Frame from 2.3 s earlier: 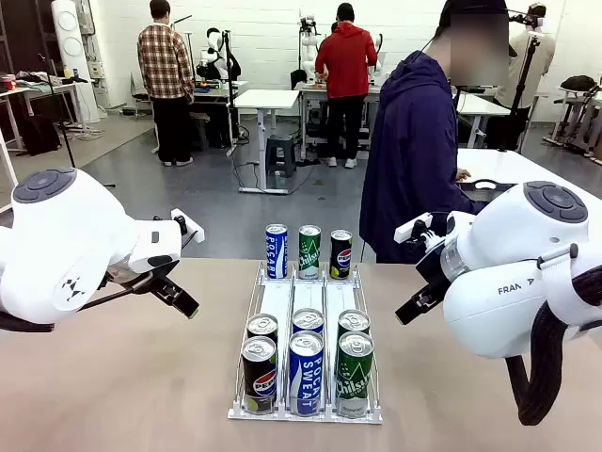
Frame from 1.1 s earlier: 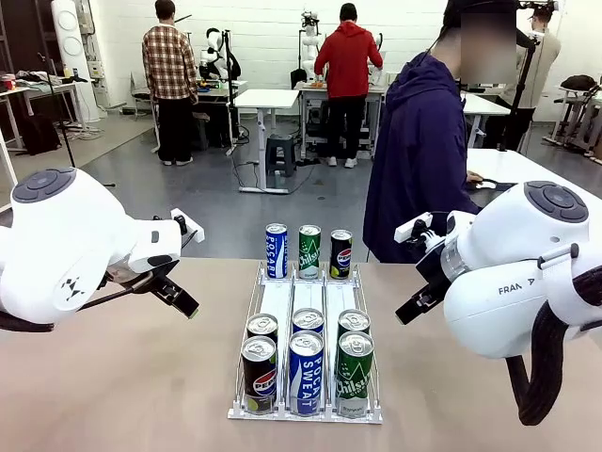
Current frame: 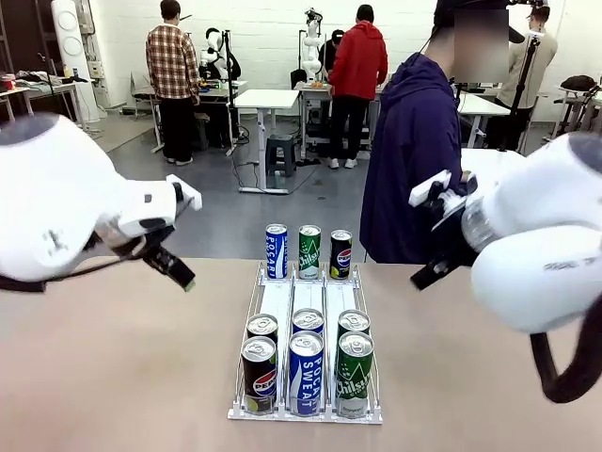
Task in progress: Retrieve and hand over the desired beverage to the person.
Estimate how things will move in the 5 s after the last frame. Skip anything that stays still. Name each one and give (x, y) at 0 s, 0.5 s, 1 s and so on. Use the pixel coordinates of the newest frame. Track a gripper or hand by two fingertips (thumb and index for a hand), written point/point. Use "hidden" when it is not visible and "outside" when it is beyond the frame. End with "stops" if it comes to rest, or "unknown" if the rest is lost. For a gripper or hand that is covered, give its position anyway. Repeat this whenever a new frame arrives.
black serving tray: hidden hidden (512, 202) (512, 202) (511, 190) (494, 185) (473, 187) (426, 188) (367, 184) (333, 184) (322, 187)
hand on the left: outside outside (540, 222)/(534, 228) (536, 220)/(531, 228) (536, 206)/(529, 214) (501, 201)/(490, 204) (446, 196)/(434, 197) (370, 184)/(364, 189) (306, 173)/(304, 182) (275, 169)/(273, 179) (261, 167)/(258, 179)
hand on the right: (472, 176)/(468, 181) (476, 177)/(470, 181) (480, 178)/(473, 182) (481, 178)/(474, 182) (472, 166)/(468, 171) (483, 162)/(478, 168) (491, 167)/(486, 173) (467, 174)/(462, 181) (425, 176)/(420, 185) (403, 181)/(398, 191) (398, 183)/(393, 194)
robot's left gripper: (190, 286)/(160, 265) (175, 210)/(143, 188) (175, 214)/(143, 192) (114, 182)/(100, 178) (12, 143)/(2, 158) stops
robot's right gripper: (448, 261)/(415, 284) (496, 199)/(457, 227) (499, 197)/(459, 226) (541, 205)/(518, 217) outside outside stops

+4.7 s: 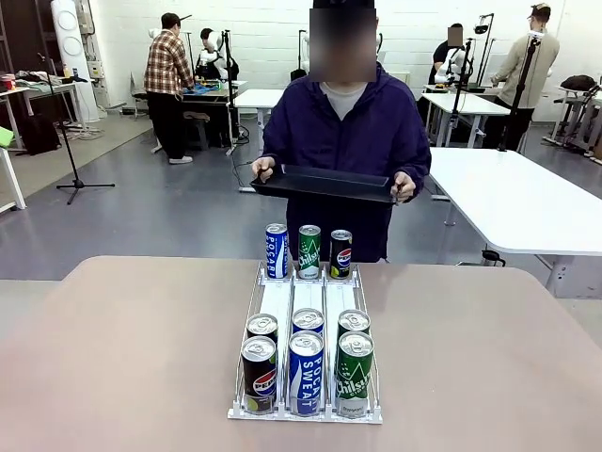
black serving tray: (325, 186) (319, 187) (301, 192) (302, 195) (307, 192) (312, 189) stops
green Chilsung Cider can: (309, 252) (309, 252) (309, 252) (309, 252) (309, 252) (309, 252) (309, 252) (309, 252) (309, 252) (309, 238) (309, 199)
hand on the left: (268, 168)/(266, 178) (256, 167)/(253, 179) (234, 174)/(233, 186) (229, 177)/(230, 189) (238, 173)/(237, 186) (245, 171)/(243, 184) (250, 176)/(247, 186) stops
hand on the right: (400, 185)/(395, 194) (396, 183)/(391, 194) (380, 183)/(376, 195) (377, 184)/(373, 196) (381, 180)/(377, 192) (384, 178)/(380, 190) (387, 177)/(387, 188) (373, 184)/(380, 195) (330, 210)/(340, 227) (305, 210)/(316, 231) (306, 167)/(318, 189)
robot's left gripper: (10, 144)/outside (10, 144)/outside (10, 139)/outside (14, 101)/outside (13, 99)/outside (13, 99)/outside (13, 121)/outside stops

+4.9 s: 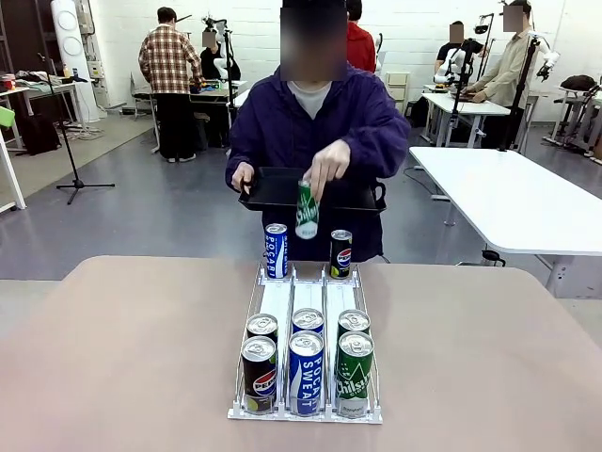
green Chilsung Cider can: (308, 209) (314, 156) (314, 159) (310, 221) (310, 246) (309, 251) stops
hand on the left: (248, 178)/(246, 189) (248, 178)/(245, 189) (248, 178)/(245, 189) (247, 180)/(245, 191) (246, 181)/(244, 192) (243, 182)/(241, 193) (240, 183)/(238, 195) (237, 183)/(236, 194) (239, 181)/(238, 192) (249, 176)/(246, 187) (252, 175)/(249, 186)
hand on the right: (305, 179)/(316, 201) (310, 121)/(324, 143) (309, 124)/(323, 145) (305, 193)/(317, 213) (305, 218)/(316, 239) (348, 191)/(362, 210) (365, 182)/(372, 200) (365, 179)/(371, 198) (368, 176)/(373, 195) (378, 173)/(382, 193) (382, 175)/(384, 193)
robot's right gripper: outside outside outside outside outside outside outside (590, 222)/(572, 218) (474, 264)/(426, 270) (448, 276)/(395, 282) (446, 278)/(393, 284)

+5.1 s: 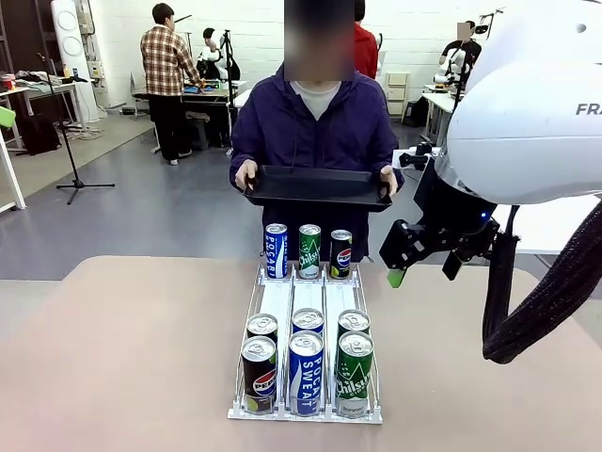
black serving tray: (318, 188) (318, 188) (317, 186) (317, 187) (316, 187) (316, 188) (316, 188) (316, 188) (314, 187) (309, 192) (305, 210)
green Chilsung Cider can: (354, 374) (354, 374) (354, 374) (354, 374) (354, 374) (354, 374) (354, 374) (354, 374) (359, 367) (381, 318) (400, 244)
green Chilsung Cider can: (352, 349) (352, 349) (352, 349) (352, 349) (352, 349) (352, 349) (352, 349) (352, 349) (352, 351) (353, 362) (355, 374)
hand on the left: (252, 174)/(249, 186) (252, 174)/(249, 186) (252, 173)/(250, 185) (251, 173)/(249, 185) (250, 173)/(248, 186) (250, 174)/(248, 186) (250, 174)/(248, 186) (249, 173)/(248, 186) (244, 171)/(246, 184) (229, 175)/(236, 188) (215, 191)/(225, 207)
hand on the right: (383, 175)/(385, 193) (386, 178)/(386, 193) outside outside outside outside outside outside outside outside (403, 193)/(394, 214)
robot's right gripper: (446, 278)/(393, 284) (427, 297)/(372, 302) (403, 319)/(345, 317) (393, 331)/(335, 329) (392, 346)/(335, 344) (392, 352)/(335, 350) (379, 357)/(342, 356) (372, 355)/(339, 355) (374, 355)/(340, 355) (410, 308)/(368, 308) (426, 175)/(379, 174)

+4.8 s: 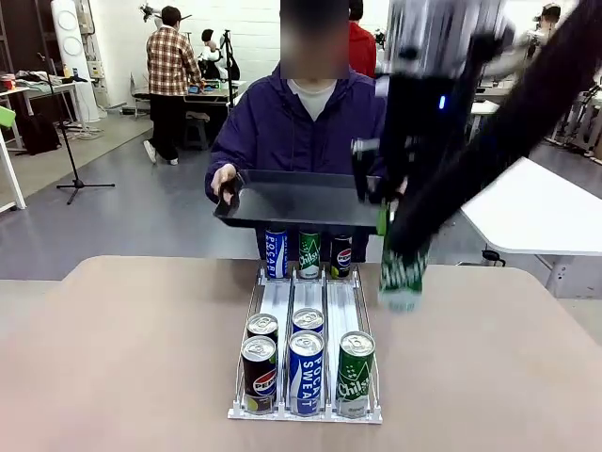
black serving tray: (305, 202) (305, 221) (305, 239) (303, 244) (304, 243) (307, 241) (309, 242) (309, 243) (309, 239) stops
green Chilsung Cider can: (404, 261) (393, 218) (382, 174) (380, 166) (380, 166) (380, 166) (380, 165) (376, 161) (367, 177) (362, 197) (359, 204)
hand on the left: (218, 185)/(228, 199) (211, 201)/(220, 220) (204, 217)/(212, 241) (200, 222)/(209, 247) (201, 220)/(209, 245) (204, 217)/(212, 242) (206, 217)/(215, 242) (206, 218)/(215, 243) (206, 215)/(214, 239) (207, 212)/(215, 236) (208, 212)/(216, 234)
hand on the right: (401, 186)/(393, 205) (405, 204)/(396, 226) (410, 222)/(399, 247) (410, 228)/(399, 253) (411, 227)/(400, 251) (415, 227)/(404, 251) (418, 229)/(407, 253) (418, 229)/(406, 253) (417, 225)/(405, 249) (416, 223)/(404, 245) (416, 221)/(404, 244)
robot's right gripper: (430, 230)/(383, 230) (410, 138)/(365, 136) (405, 137)/(361, 135) (406, 137)/(361, 135) (406, 137)/(361, 135) (406, 137)/(361, 135) (406, 137)/(361, 135) (401, 138)/(363, 133) (384, 155)/(352, 153) (378, 180)/(350, 179) (377, 187)/(350, 185)

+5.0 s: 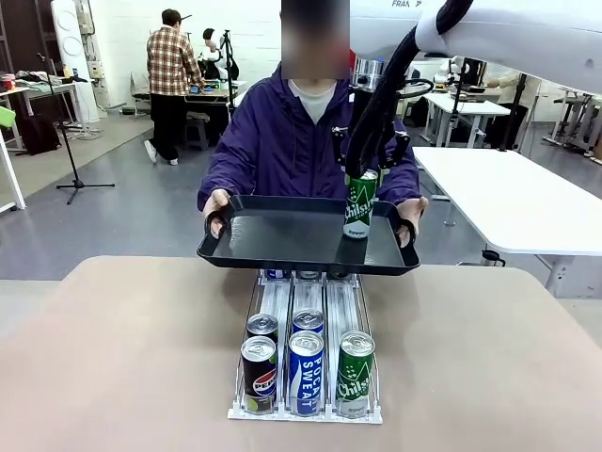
black serving tray: (309, 234) (307, 237) (307, 235) (309, 226) (309, 203) (307, 182) (305, 190) (306, 199) stops
green Chilsung Cider can: (359, 204) (359, 209) (360, 208) (360, 198) (353, 178) (346, 161) (342, 171) (342, 180) stops
hand on the left: (208, 212)/(216, 234) (208, 212)/(216, 235) (209, 211)/(217, 235) (212, 204)/(220, 226) (220, 186)/(229, 203) (229, 170)/(237, 182) (233, 179)/(240, 190) (241, 187)/(241, 199) (247, 186)/(240, 199) stops
hand on the right: (416, 221)/(404, 244) (413, 224)/(401, 247) (413, 222)/(401, 245) (411, 212)/(400, 235) (399, 191)/(390, 209) (383, 172)/(379, 187) (371, 181)/(374, 196) (369, 192)/(373, 204) (371, 188)/(375, 204) (380, 184)/(386, 213) (347, 195)/(365, 211)
robot's right gripper: (377, 187)/(350, 185) (382, 190)/(345, 188) (384, 188)/(340, 185) (385, 173)/(340, 170) (420, 160)/(363, 157) (455, 195)/(392, 191) (450, 192)/(388, 189) (465, 176)/(412, 167) outside/(589, 151) outside outside

